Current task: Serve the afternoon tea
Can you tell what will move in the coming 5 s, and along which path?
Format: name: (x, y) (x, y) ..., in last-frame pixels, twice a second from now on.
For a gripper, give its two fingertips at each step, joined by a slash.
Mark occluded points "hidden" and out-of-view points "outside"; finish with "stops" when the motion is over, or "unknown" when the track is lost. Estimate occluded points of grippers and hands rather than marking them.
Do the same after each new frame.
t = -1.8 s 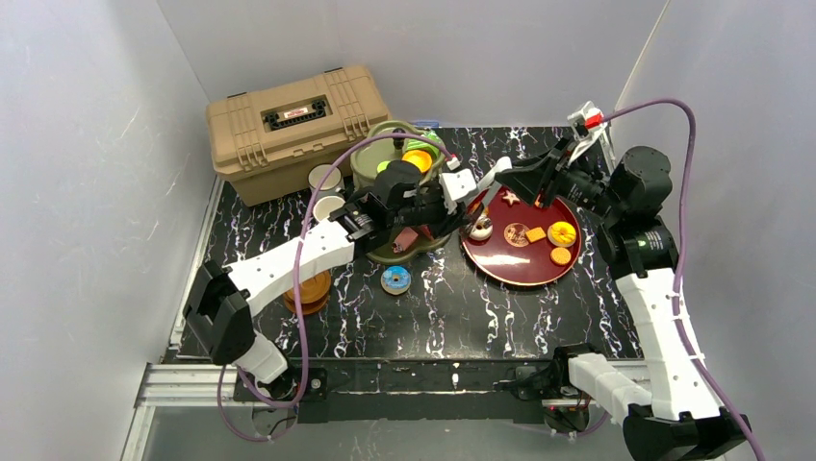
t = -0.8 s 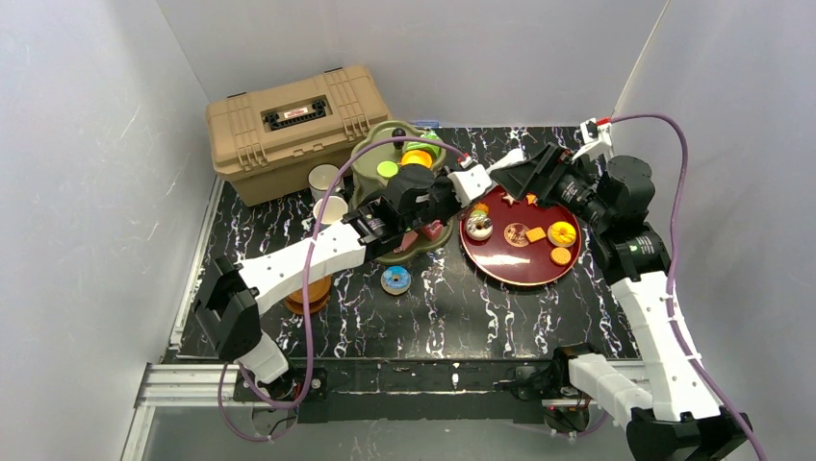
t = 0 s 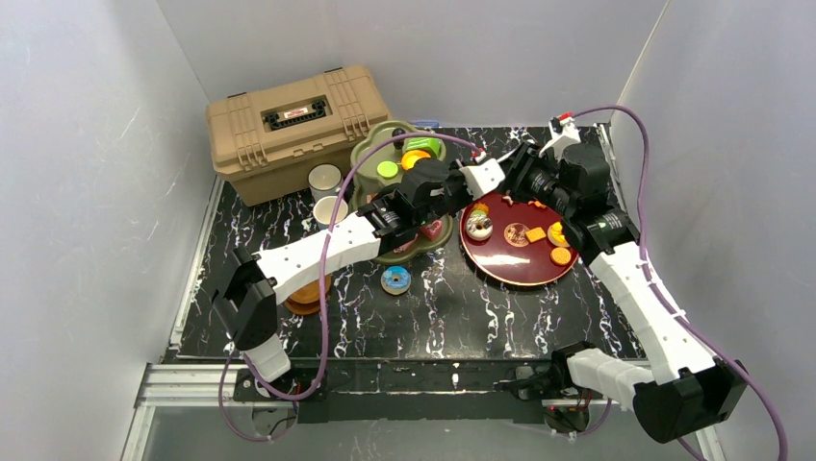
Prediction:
metal serving tongs: (497, 169) (511, 183) (525, 197) (534, 205) (536, 210) (535, 210) (536, 211) (543, 214) (549, 216) (545, 210) (542, 203)
square orange biscuit: (535, 234) (535, 234) (535, 234) (535, 234) (535, 234) (535, 234) (534, 237) (534, 244) (534, 250) stops
robot's left gripper: (473, 179)/(478, 186) (482, 182)/(500, 223) (446, 184)/(470, 219) (412, 160)/(442, 190) (391, 144)/(424, 171) (390, 143)/(423, 170) (389, 140)/(422, 166) (389, 138)/(423, 164) (389, 137)/(422, 164) (388, 138)/(421, 165) (406, 152)/(428, 188)
robot's right gripper: (480, 172)/(492, 175) (487, 178)/(498, 180) (520, 189)/(537, 188) (538, 186)/(555, 186) (537, 191)/(556, 191) (539, 187)/(559, 188) (542, 191)/(559, 192) (548, 200)/(561, 201) (549, 205)/(561, 206) (546, 183)/(558, 184) (537, 184)/(549, 185)

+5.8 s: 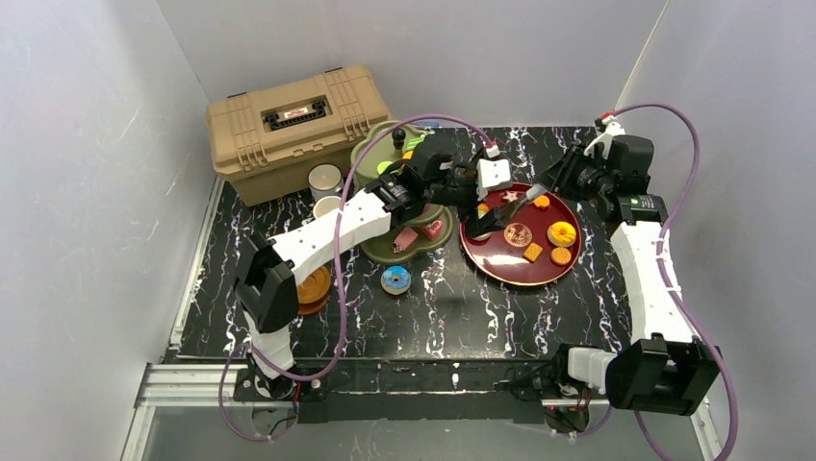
metal serving tongs: (535, 192) (538, 192) (537, 191) (535, 187) (532, 183) (537, 182) (541, 180) (533, 180) (526, 180) (521, 170) (511, 168)
robot's left gripper: (501, 189)/(506, 228) (514, 194)/(521, 231) (526, 201)/(527, 209) (525, 198)/(528, 205) (526, 196)/(529, 203) (521, 186)/(534, 209) (498, 169)/(514, 198) (461, 146)/(480, 176) (454, 146)/(473, 175) stops
robot's right gripper: (539, 177)/(546, 179) (539, 179)/(546, 181) (535, 179)/(542, 181) (524, 177)/(545, 185) (523, 178)/(537, 184) (531, 181)/(536, 182) (537, 179)/(548, 181) (535, 173)/(547, 174) (526, 168)/(540, 167) stops

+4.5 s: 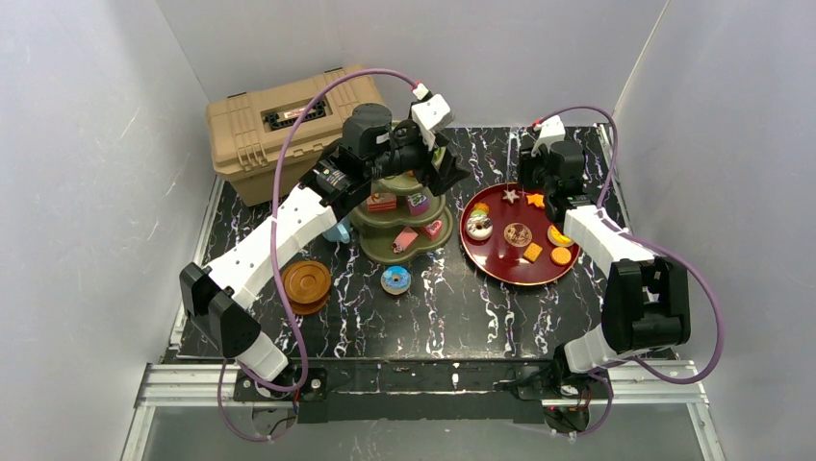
metal serving tongs: (522, 171) (511, 168) (513, 169) (515, 169) (514, 169) (515, 167) (518, 167) (519, 162) (512, 143) (483, 151) (484, 137)
robot's left gripper: (450, 143)/(470, 172) (448, 143)/(468, 172) (437, 148)/(459, 175) (430, 141)/(453, 169) (430, 143)/(453, 171) (428, 144)/(451, 172) (424, 143)/(447, 170) (431, 162)/(453, 188) (472, 170)/(491, 198) (481, 162)/(500, 190) (474, 157)/(480, 164)
robot's right gripper: (519, 166)/(532, 164) (522, 166)/(536, 164) (512, 155)/(528, 154) (510, 162)/(522, 161) (512, 161)/(524, 161) (499, 154)/(511, 154) (502, 167)/(502, 167) (510, 144)/(510, 144) (500, 124)/(500, 124) (471, 131)/(471, 131) (463, 135)/(476, 135)

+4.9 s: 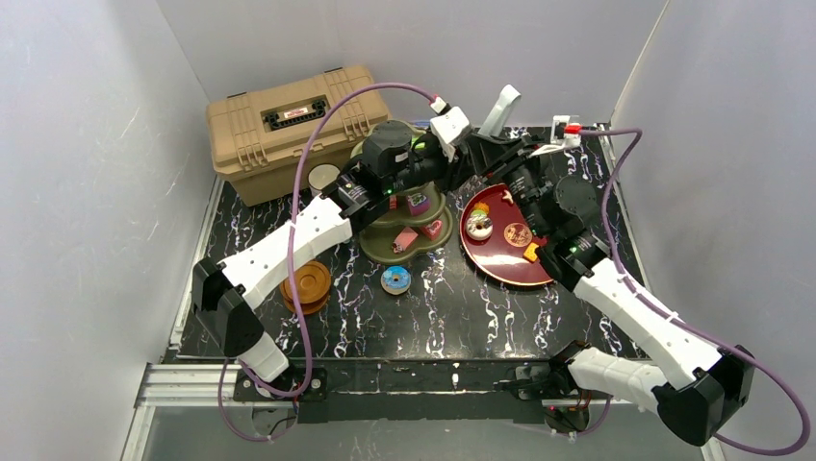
metal serving tongs: (485, 138) (477, 136) (479, 142) (479, 148) (479, 151) (493, 163) (501, 212) (499, 263) stops
orange donut with white icing: (478, 228) (478, 228) (478, 228) (478, 228) (478, 228) (478, 228) (483, 239) (490, 255) stops
robot's left gripper: (477, 158)/(482, 165) (463, 157)/(468, 164) (468, 175)/(471, 183) (465, 170)/(469, 178) (462, 173)/(466, 182) (461, 164)/(475, 204) (457, 163)/(472, 203) (455, 162)/(471, 202) (421, 134)/(443, 171) (307, 138)/(340, 161) (256, 193)/(285, 213)
robot's right gripper: (467, 133)/(474, 132) (465, 148)/(499, 144) (454, 159)/(489, 150) (465, 170)/(503, 164) (459, 154)/(472, 154) (485, 151)/(494, 150) (503, 166)/(523, 164) (510, 177)/(527, 177) (501, 193)/(534, 193) (457, 236)/(491, 231) (414, 308)/(442, 298)

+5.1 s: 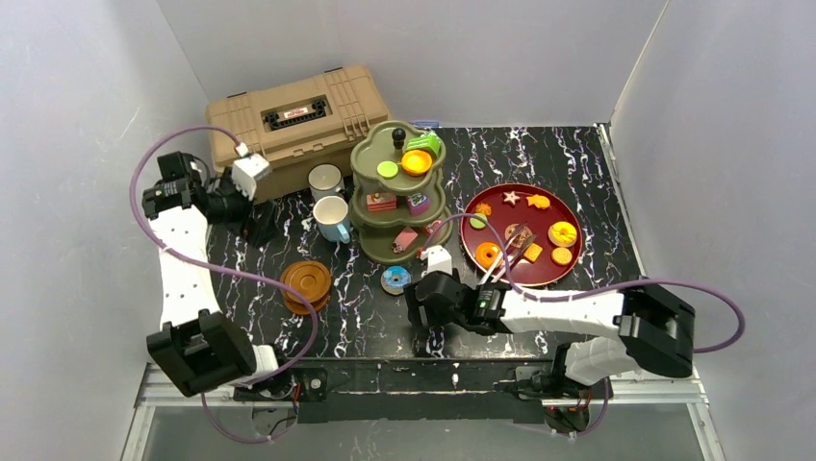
metal serving tongs: (502, 260) (517, 244) (531, 229) (536, 225) stops
round red tray: (520, 234) (528, 225) (536, 215) stops
square orange biscuit: (533, 252) (540, 243) (547, 234) (551, 230) stops
orange donut with white icing: (488, 255) hidden hidden hidden (511, 230) stops
yellow donut: (561, 234) (568, 225) (574, 215) (578, 211) stops
round orange biscuit: (561, 256) (568, 246) (576, 236) (579, 232) stops
star cookie: (510, 197) (516, 190) (522, 182) stops
orange fish-shaped cookie: (538, 201) (544, 193) (549, 186) (551, 182) stops
orange swirl cookie: (483, 210) (490, 202) (497, 195) stops
round green cookie: (478, 220) (485, 214) (492, 207) stops
brown wooden coaster: (306, 281) (307, 281) (307, 281) (314, 281) (325, 283) (339, 291) (344, 292) stops
robot's left gripper: (255, 211)/(281, 233) (266, 253)/(277, 283) (277, 269)/(280, 301) (292, 278)/(291, 306) (313, 278)/(309, 300) (332, 294)/(324, 315) (327, 271)/(323, 294) (337, 276)/(332, 298) (353, 297)/(347, 318) (335, 252)/(336, 273) (278, 266)/(282, 285)
robot's right gripper: (410, 314)/(439, 303) (442, 279)/(470, 281) (471, 260)/(500, 265) (467, 249)/(496, 251) (422, 277)/(447, 274) (408, 291)/(432, 286) (402, 291)/(423, 285) (414, 292)/(434, 287) (420, 291)/(440, 288) (395, 292)/(403, 289) (351, 293)/(357, 289)

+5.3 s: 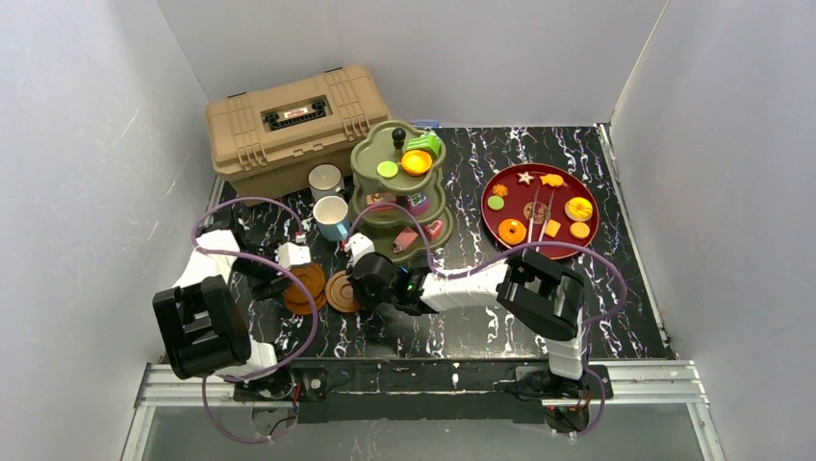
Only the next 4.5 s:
brown wooden coaster: (348, 292) (376, 299) (403, 306) (413, 308) stops
brown wooden coaster: (302, 283) (308, 282) (313, 282) (318, 278) (323, 275) (339, 277) (353, 281) stops
brown wooden coaster: (305, 294) (305, 294) (305, 294) (305, 294) (305, 294) (305, 295) (309, 298) (319, 306) stops
robot's left gripper: (277, 274)/(280, 295) (290, 271)/(291, 295) (317, 275)/(314, 299) (318, 261)/(318, 286) (294, 254)/(295, 271) (320, 262)/(316, 279) (338, 279)/(329, 295) (329, 270)/(326, 288) (301, 206)/(310, 218) (317, 195)/(327, 201)
robot's right gripper: (355, 294)/(359, 292) (392, 299)/(394, 297) (435, 298)/(436, 298) (416, 291)/(418, 290) (409, 286)/(411, 285) (418, 288)/(420, 287) (426, 289)/(428, 288) (412, 291)/(416, 289) (381, 290)/(398, 281) (378, 297)/(394, 287)

